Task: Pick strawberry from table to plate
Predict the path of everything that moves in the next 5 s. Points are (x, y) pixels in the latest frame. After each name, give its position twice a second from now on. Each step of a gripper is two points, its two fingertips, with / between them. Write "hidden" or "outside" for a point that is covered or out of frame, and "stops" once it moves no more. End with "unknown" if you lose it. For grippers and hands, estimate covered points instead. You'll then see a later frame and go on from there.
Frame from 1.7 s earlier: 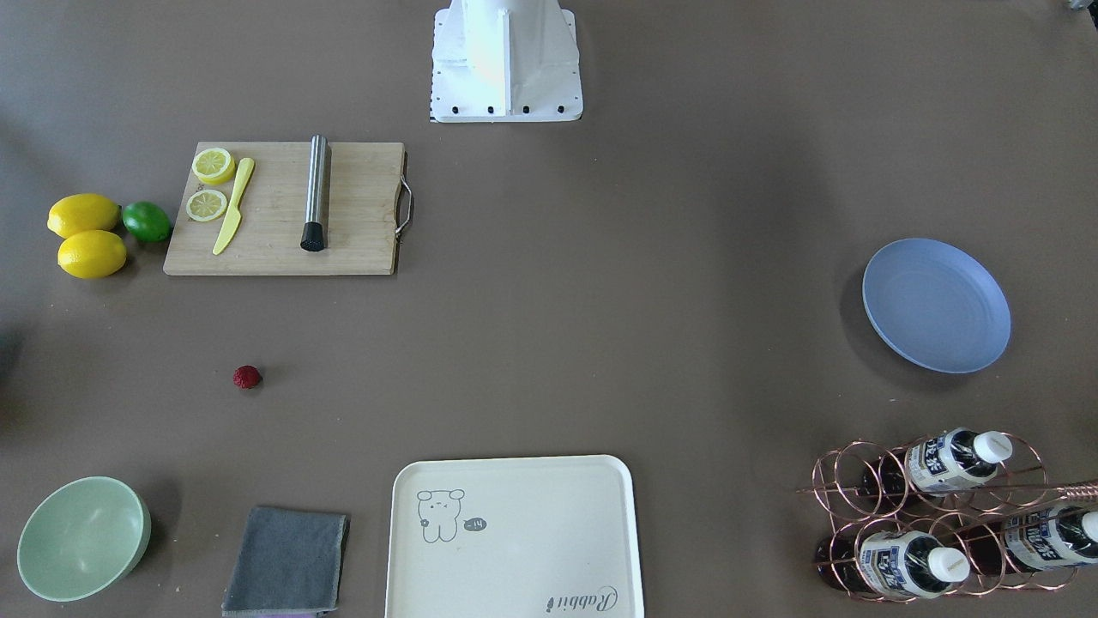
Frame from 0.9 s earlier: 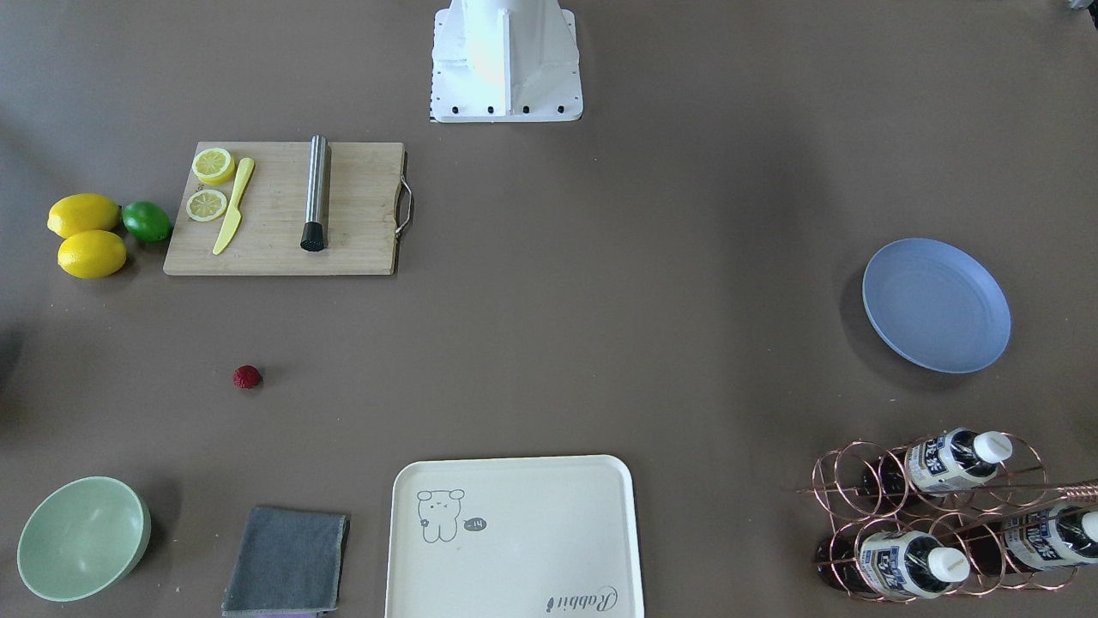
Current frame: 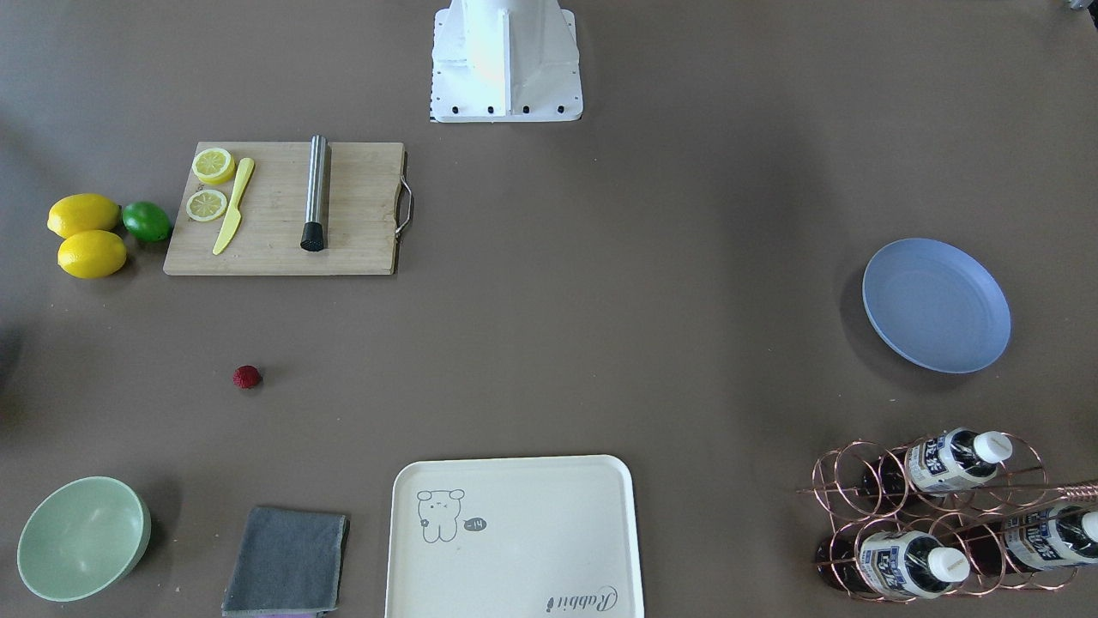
robot's left gripper: outside outside outside outside outside outside outside outside outside outside outside/(1066, 294)

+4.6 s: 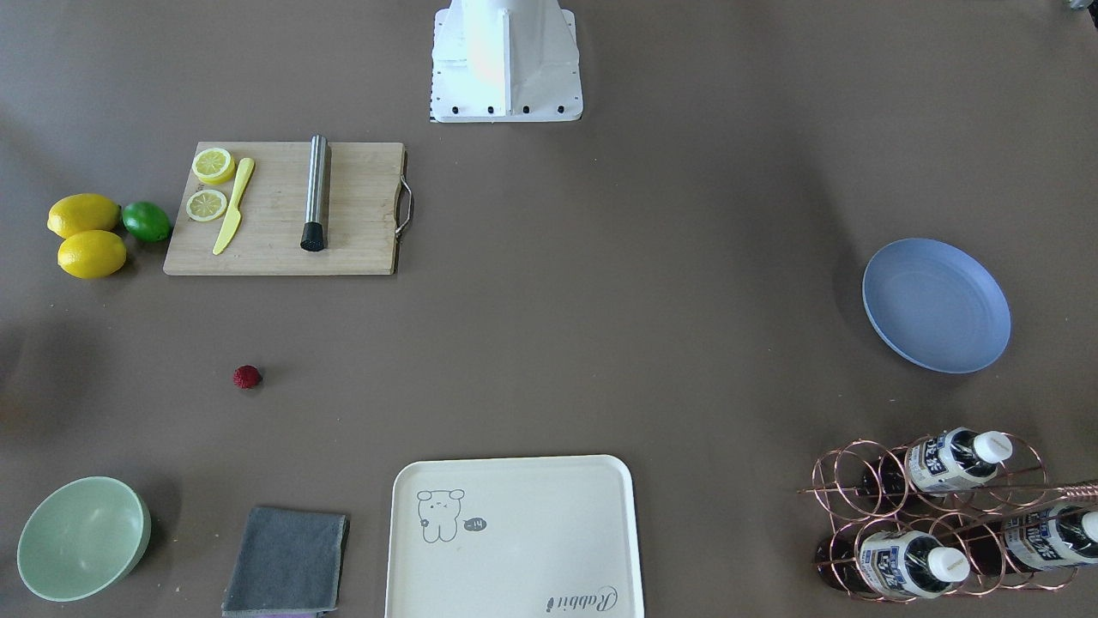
blue plate: (937, 306) (937, 306) (937, 306) (937, 306) (937, 306) (937, 306) (934, 302) (925, 290) (888, 285) (830, 285) (759, 281)
robot's left gripper: outside outside/(1053, 296) (1054, 314)/(1002, 301) (1034, 314)/(983, 301) (1019, 313)/(969, 299) (1017, 311)/(969, 298) (1010, 308)/(972, 299) (985, 296)/(979, 295) (981, 293)/(979, 292) (948, 298)/(946, 297) (820, 279)/(818, 279)
robot's right gripper: outside outside outside (37, 323)/outside (54, 324)/outside (56, 324)/outside (56, 326)/outside (58, 325)/outside (57, 325)/outside (51, 327)/outside (77, 336)/outside

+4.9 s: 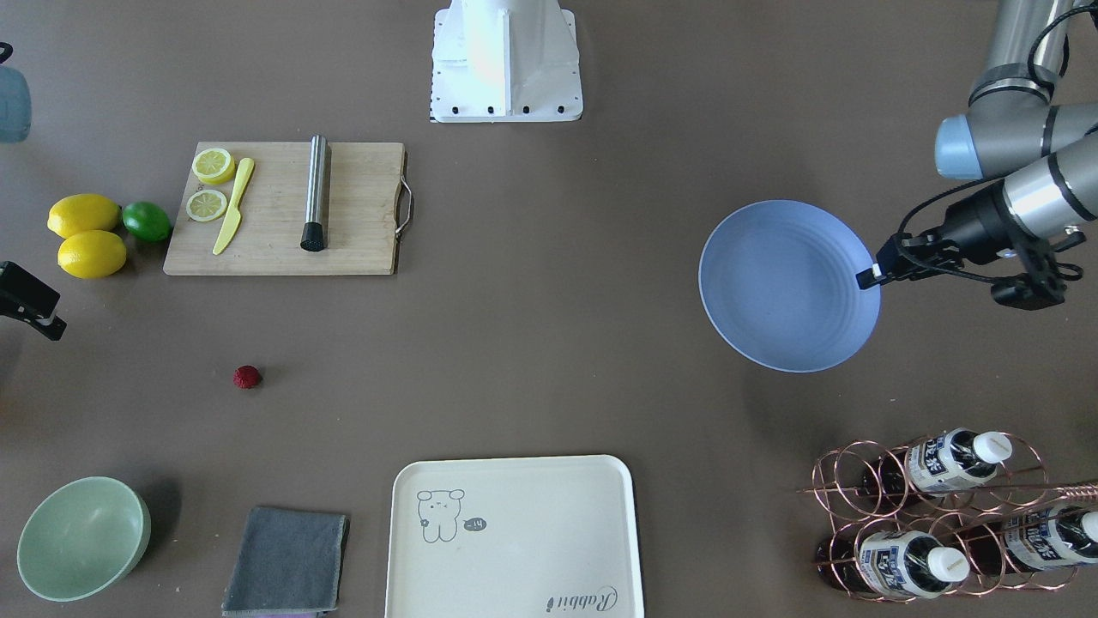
blue plate: (789, 285) (685, 270) (580, 255) (490, 243) (487, 252) (500, 269) (510, 283) stops
red strawberry: (247, 378) (247, 378) (247, 378) (247, 378) (247, 378) (247, 378) (247, 378) (247, 378) (247, 378) (249, 376) (286, 361)
robot's left gripper: (865, 286)/(863, 285) (726, 267)/(723, 267) (624, 254)/(622, 254) (560, 238)/(558, 237) (561, 253)/(559, 253) (570, 266)/(568, 265) (583, 276)/(577, 275) (609, 277)/(564, 272) (615, 277)/(563, 271) (620, 281)/(568, 276) (644, 294)/(591, 288)
robot's right gripper: (58, 332)/outside (131, 344)/(54, 348) (182, 351)/(111, 352) (216, 349)/(148, 349) (233, 354)/(169, 355) (246, 352)/(182, 353) (260, 368)/(195, 368) (266, 371)/(202, 371) (270, 383)/(217, 383) (255, 385)/(231, 385) (266, 388)/(243, 388)

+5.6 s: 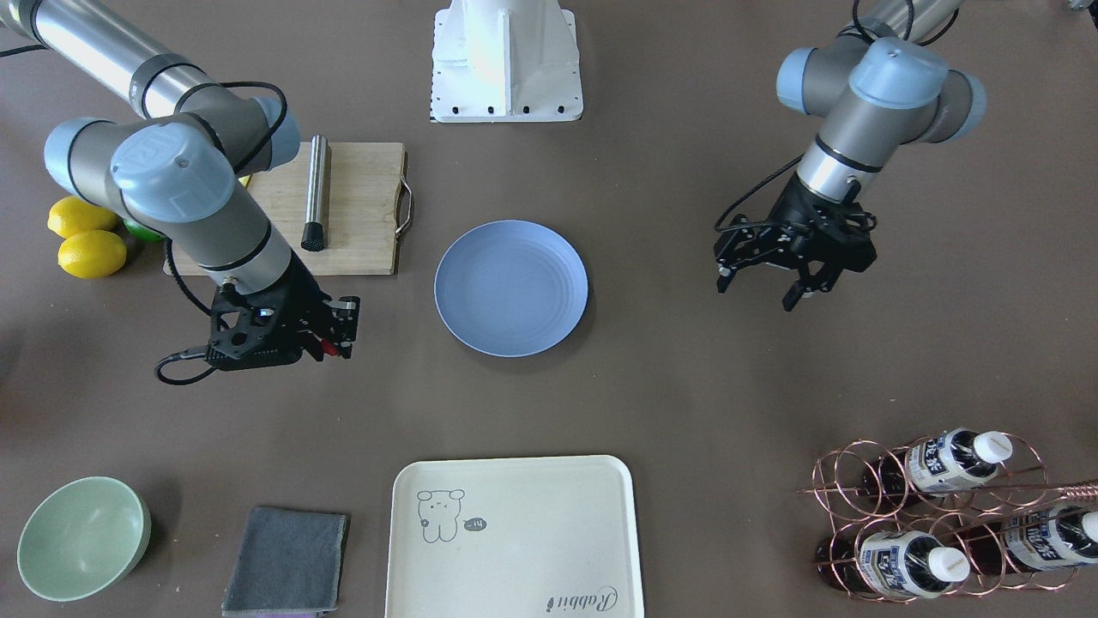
red strawberry: (329, 345) (400, 312) (471, 279) (497, 273) (506, 277) stops
robot's left gripper: (786, 308)/(726, 291) (928, 302)/(862, 287) (1035, 280)/(972, 265) (1090, 275)/(1026, 260) outside/(1039, 260) outside/(1040, 259) outside/(1041, 260) outside/(1068, 256) outside outside outside
robot's right gripper: (349, 352)/(326, 354) (449, 306)/(427, 309) (503, 279)/(482, 282) (517, 290)/(497, 293) (518, 288)/(498, 291) (525, 286)/(479, 292) (481, 270)/(417, 277) (274, 290)/(197, 298) outside outside outside

